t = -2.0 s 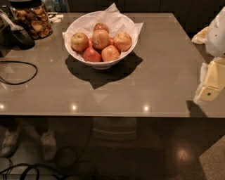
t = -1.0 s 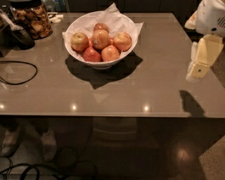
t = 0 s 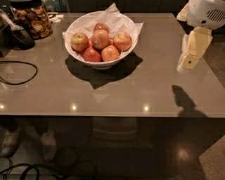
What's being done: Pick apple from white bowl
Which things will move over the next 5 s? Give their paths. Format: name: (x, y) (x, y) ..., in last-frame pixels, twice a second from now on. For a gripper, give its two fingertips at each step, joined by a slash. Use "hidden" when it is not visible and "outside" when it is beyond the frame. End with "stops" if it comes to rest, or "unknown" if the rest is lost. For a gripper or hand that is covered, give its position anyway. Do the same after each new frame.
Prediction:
robot gripper: (182, 71)/(178, 19) (166, 61)/(160, 11) (149, 53)/(139, 5) (148, 51)/(141, 4) (144, 46)/(138, 4) (139, 40)/(134, 5) (134, 34)/(130, 10) (130, 32)/(127, 13) (127, 35)/(124, 13) (126, 37)/(123, 14) (124, 38)/(122, 16)

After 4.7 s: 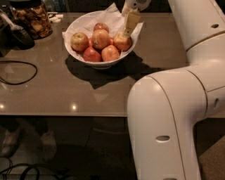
robot gripper: (126, 37)/(123, 15) (124, 38)/(122, 17) (123, 41)/(122, 21) (124, 43)/(122, 24) (124, 45)/(122, 27) (124, 46)/(122, 29) (124, 47)/(122, 30) (124, 50)/(123, 33) (124, 51)/(123, 34) stops

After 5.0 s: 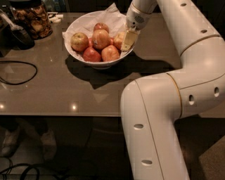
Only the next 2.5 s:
yellow-red apple: (122, 41) (120, 38) (117, 35) (116, 32) (117, 26) (117, 22)
robot gripper: (124, 51)/(123, 36) (121, 48)/(120, 31) (119, 45)/(118, 27) (119, 42)/(117, 24) (120, 37)/(117, 17) (121, 34)/(118, 13)

